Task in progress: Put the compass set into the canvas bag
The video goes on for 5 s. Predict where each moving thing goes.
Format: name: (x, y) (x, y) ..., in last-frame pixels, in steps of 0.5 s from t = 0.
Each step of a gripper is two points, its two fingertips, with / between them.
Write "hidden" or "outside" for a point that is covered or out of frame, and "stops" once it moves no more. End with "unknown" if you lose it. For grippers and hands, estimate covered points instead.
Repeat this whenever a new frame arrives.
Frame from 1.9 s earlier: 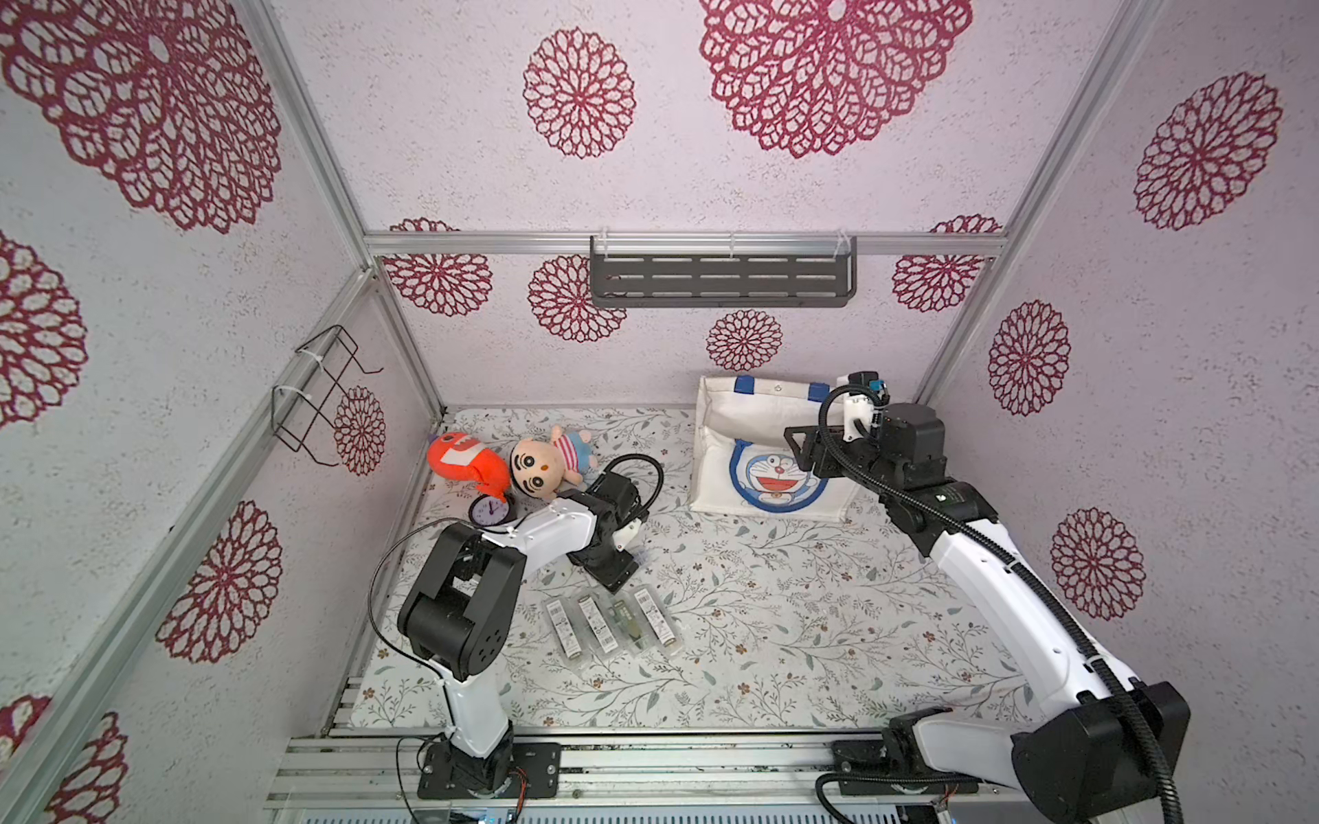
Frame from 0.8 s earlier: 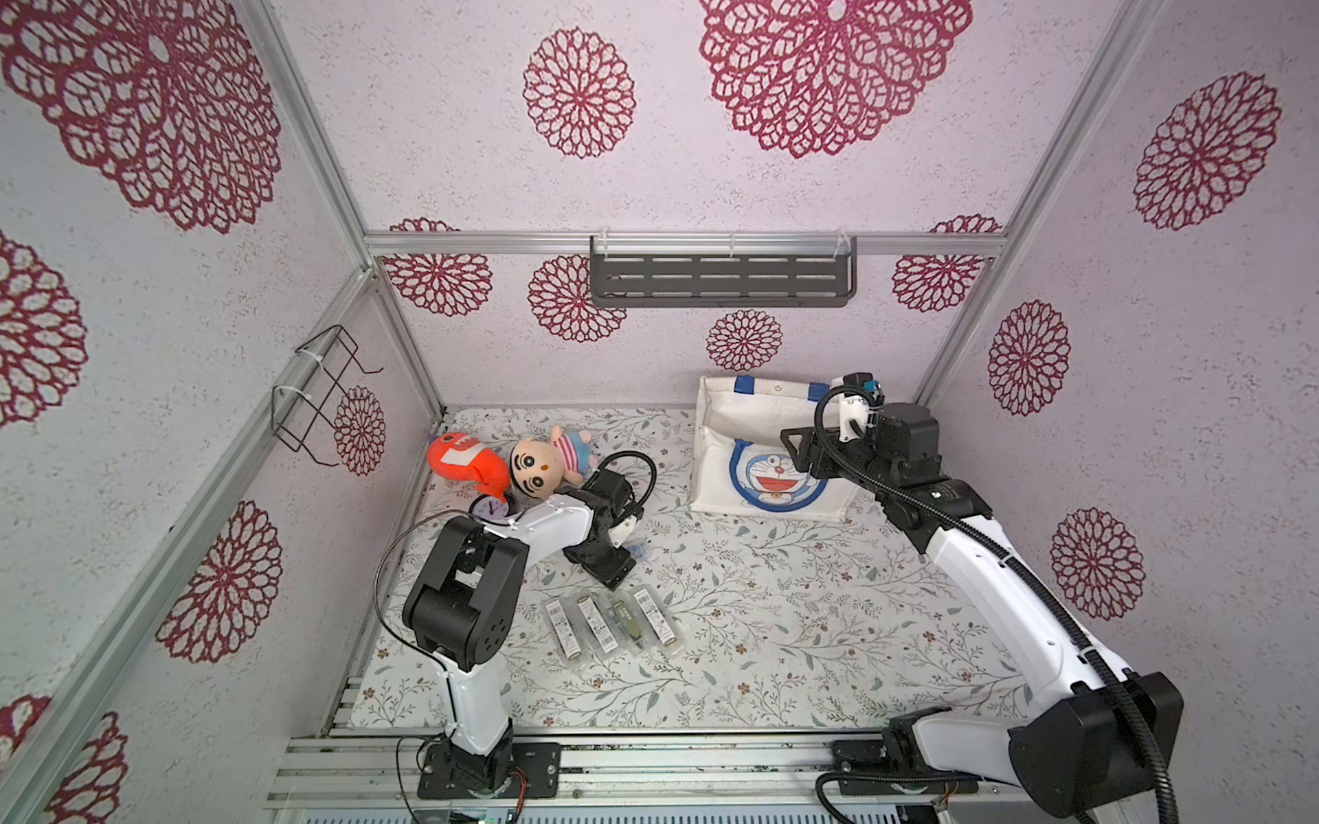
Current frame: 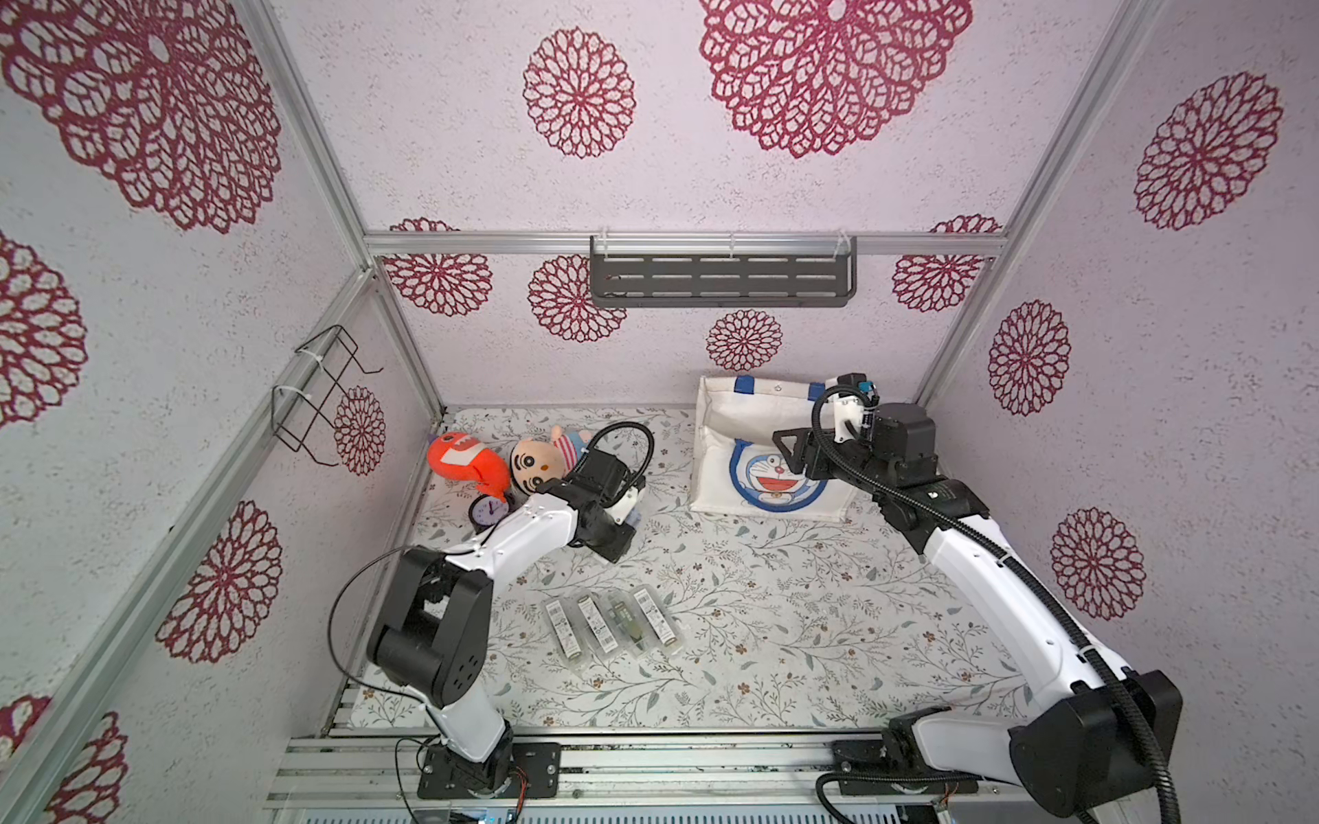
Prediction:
clear compass case with red label: (624, 519) (657, 487) (668, 479) (668, 480) (673, 481) (720, 434) (783, 399) (786, 422) hidden hidden hidden
robot's left gripper: (610, 538)/(628, 550) (649, 491)/(668, 504) (659, 489)/(678, 502) (659, 488)/(678, 501) (652, 484)/(683, 505) (637, 494)/(672, 516) (627, 515)/(663, 533) (622, 524)/(658, 540) (615, 530)/(653, 542) (611, 533)/(649, 544) (594, 541)/(634, 545)
robot's right gripper: (773, 437)/(804, 436) (703, 465)/(727, 462) (676, 462)/(694, 461) (672, 467)/(681, 466) (676, 468)/(682, 468) (712, 414)/(719, 414) (811, 369)/(820, 371) (792, 407)/(800, 409) (772, 436)/(780, 437) (768, 443)/(788, 446) (786, 410)/(812, 413)

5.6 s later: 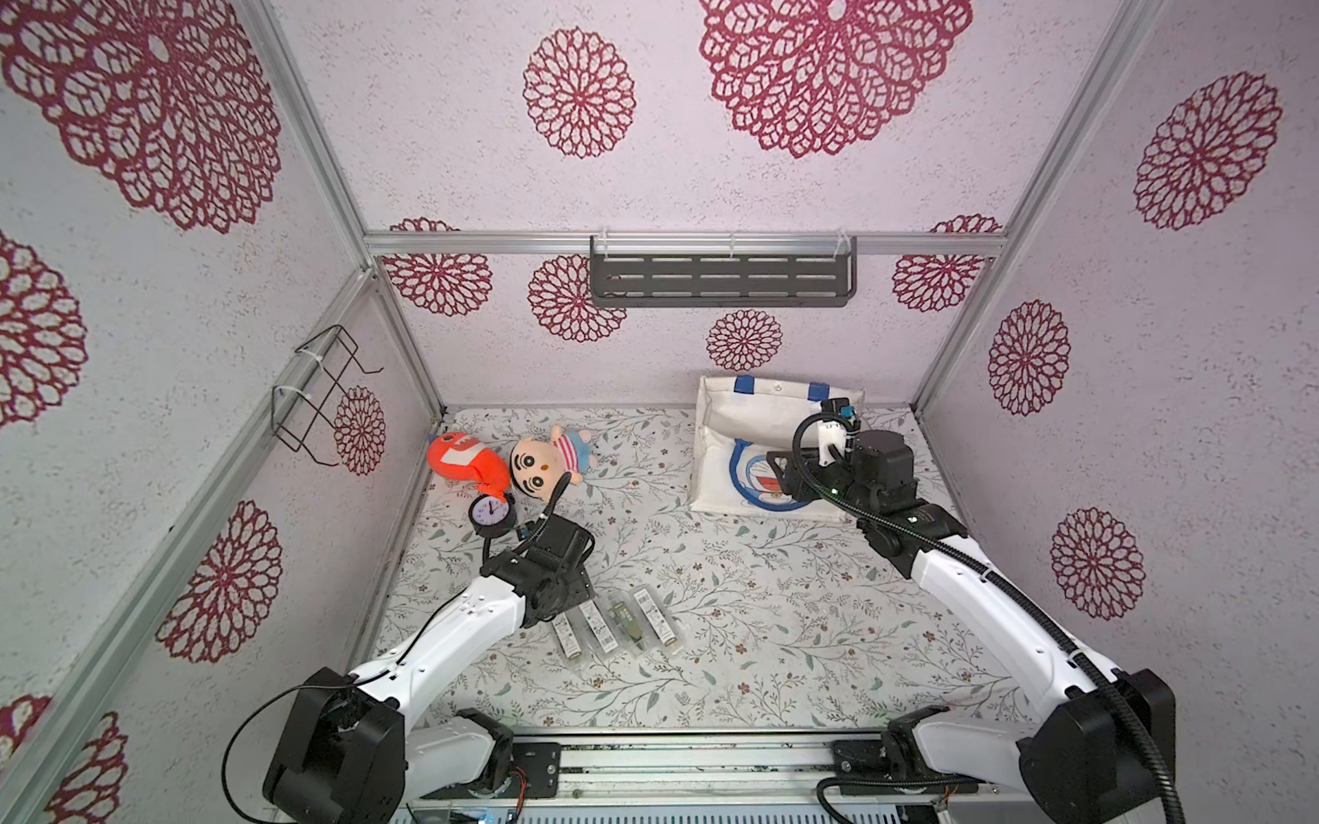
clear compass case with white label: (563, 628) (563, 628) (563, 628) (563, 628) (563, 628) hidden (620, 525) (643, 513) (665, 504) stops
robot's left gripper: (540, 604)/(579, 586) (544, 636)/(579, 616) (549, 641)/(582, 621) (545, 646)/(579, 626) (549, 650)/(578, 634) (555, 637)/(580, 627) (593, 558)/(619, 558) (651, 516)/(674, 526) stops
robot's right gripper: (769, 455)/(795, 452) (767, 455)/(793, 452) (768, 455)/(794, 451) (767, 455)/(794, 451) (767, 455)/(794, 451) (766, 455)/(794, 451) (762, 450)/(790, 447) (710, 473)/(731, 472) (676, 487)/(691, 484) (670, 493)/(680, 492) (672, 493)/(679, 493)

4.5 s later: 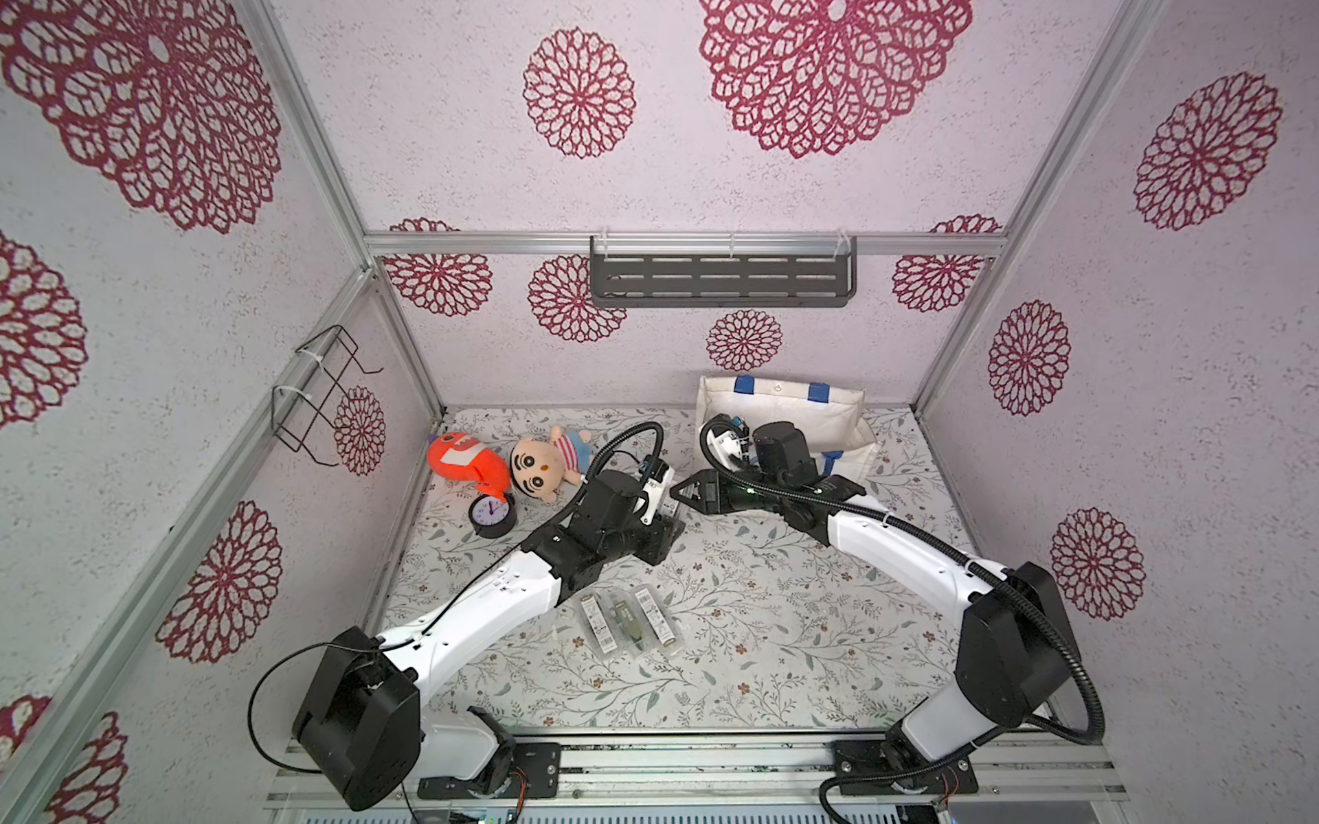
clear compass case with white label: (668, 507) (668, 507) (676, 494) (750, 398) (781, 418) hidden hidden hidden hidden hidden hidden
robot's left gripper: (661, 516)/(683, 527) (659, 515)/(684, 527) (646, 522)/(679, 537) (637, 526)/(670, 538) (627, 531)/(661, 540) (626, 533)/(659, 541) (624, 534)/(657, 541) (598, 545)/(637, 543) (568, 591)/(609, 574) (572, 625)/(608, 608) (574, 635)/(608, 619)
robot's right gripper: (670, 493)/(680, 492) (672, 493)/(679, 493) (685, 468)/(692, 467) (766, 373)/(774, 373) (790, 395)/(799, 396) (782, 421)/(790, 423) (777, 435)/(792, 438) (780, 409)/(807, 413) (751, 448)/(780, 444) (724, 496)/(750, 488) (723, 494)/(749, 485)

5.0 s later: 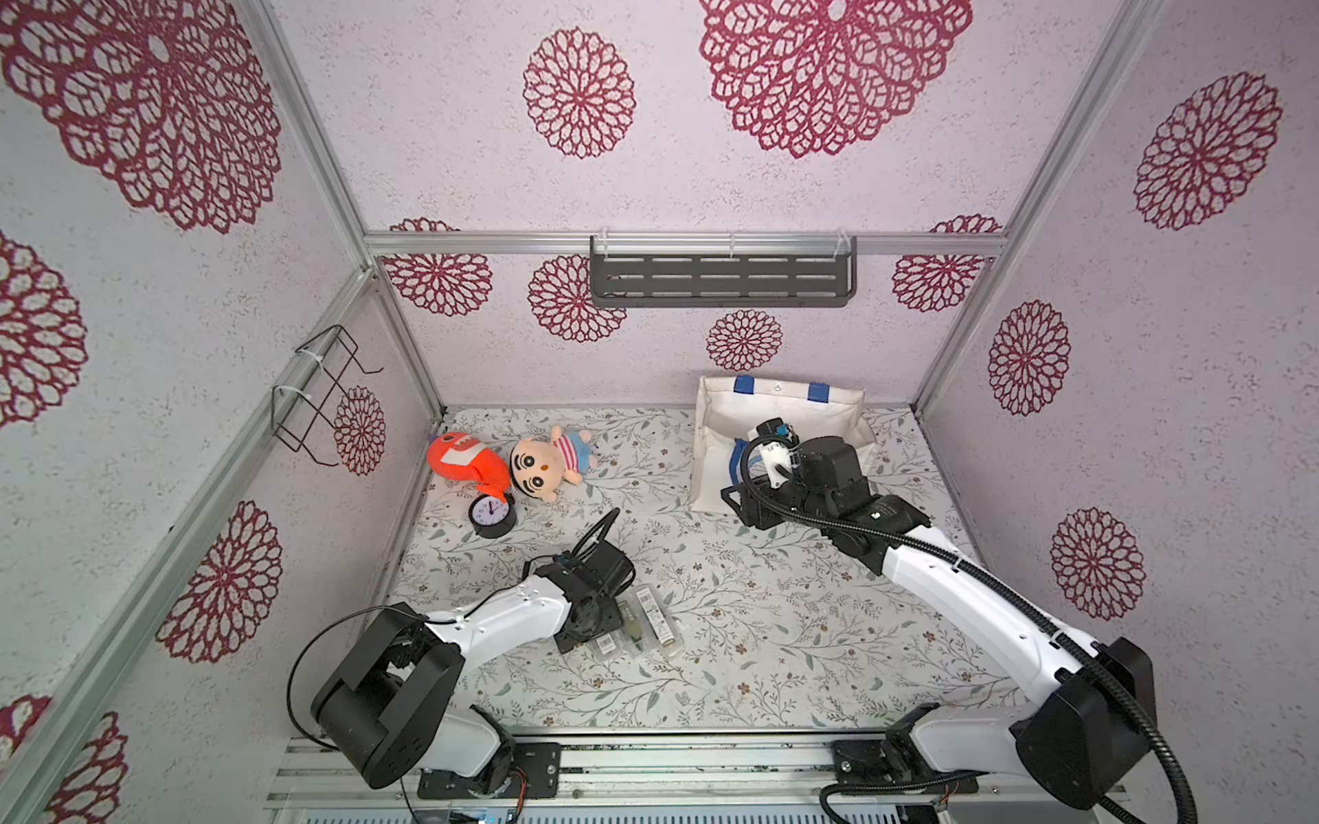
clear compass case with white label: (598, 624) (598, 623) hidden hidden (652, 527) (655, 525) (656, 525) (667, 515) (746, 430) (793, 404) (791, 428)
robot's left gripper: (574, 636)/(608, 620) (579, 631)/(604, 619) (581, 617)/(605, 607) (612, 547)/(637, 551) (643, 524)/(667, 534) (650, 520)/(673, 531) (652, 520)/(675, 531) (640, 514)/(683, 535) (635, 528)/(677, 544) (632, 538)/(674, 552) (632, 547)/(673, 559)
robot's right gripper: (723, 494)/(749, 485) (722, 494)/(748, 486) (722, 493)/(748, 484) (703, 482)/(727, 474) (666, 502)/(685, 497) (656, 507)/(668, 504) (657, 506)/(663, 504) (667, 496)/(674, 495) (752, 405)/(760, 405) (806, 376)/(814, 378) (798, 410)/(807, 411)

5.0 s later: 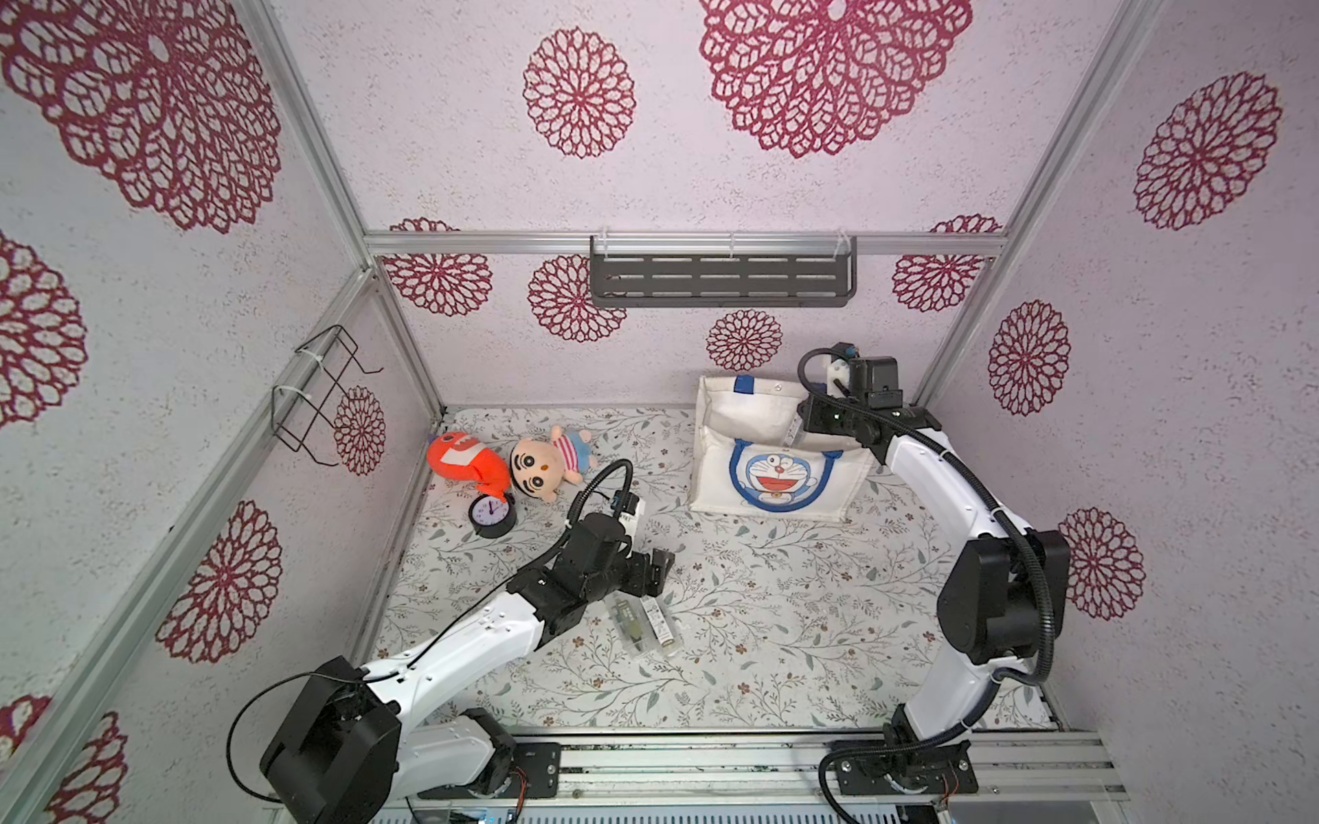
robot's left gripper: (632, 547)/(673, 559) (632, 550)/(673, 561) (629, 550)/(671, 560) (611, 557)/(656, 560) (589, 607)/(634, 596) (597, 631)/(637, 617) (604, 634)/(640, 621) (600, 637)/(640, 625) (607, 633)/(635, 625) (606, 622)/(631, 615) (628, 573)/(654, 576)
robot's right gripper: (800, 408)/(808, 409) (782, 436)/(791, 437) (775, 439)/(799, 439) (784, 411)/(816, 411) (751, 446)/(783, 438) (743, 454)/(775, 444) (743, 454)/(775, 444) (743, 454)/(775, 444) (743, 454)/(775, 444) (742, 455)/(774, 446) (714, 471)/(741, 465)

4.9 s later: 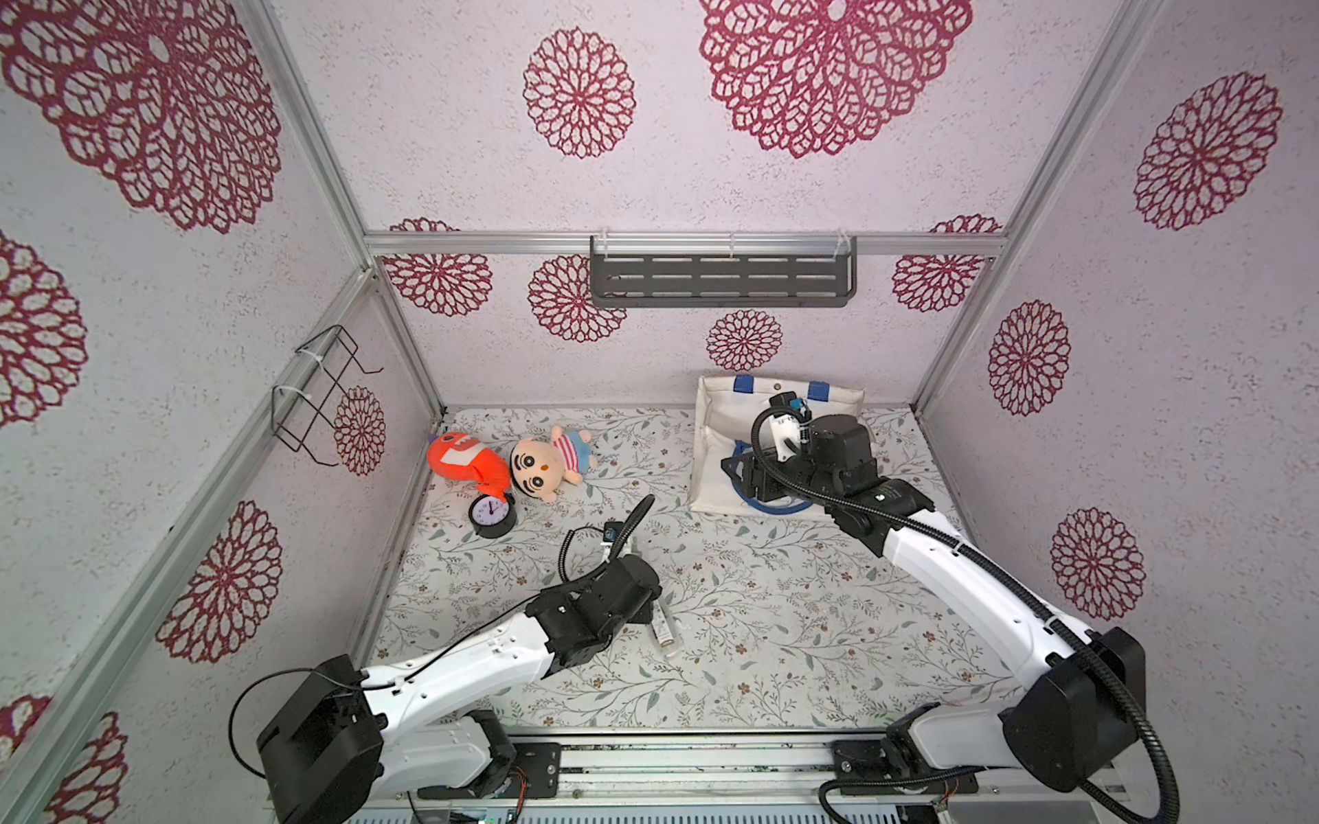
greenish clear compass case: hidden (655, 546) (659, 544) (662, 544) (713, 486) (811, 405) (797, 428) hidden hidden hidden hidden
robot's left gripper: (623, 580)/(648, 581) (641, 550)/(667, 557) (647, 541)/(673, 549) (644, 537)/(680, 548) (637, 544)/(681, 556) (638, 556)/(679, 564) (633, 561)/(674, 567) (637, 563)/(677, 568) (634, 566)/(675, 568) (616, 581)/(665, 571) (627, 603)/(672, 588)
robot's right gripper: (722, 464)/(751, 458) (677, 495)/(701, 490) (659, 510)/(673, 507) (661, 510)/(667, 509) (722, 454)/(730, 453) (829, 367)/(838, 369) (800, 404)/(810, 405) (781, 438)/(790, 439) (773, 440)/(796, 441) (790, 395)/(826, 397) (792, 452)/(827, 453)

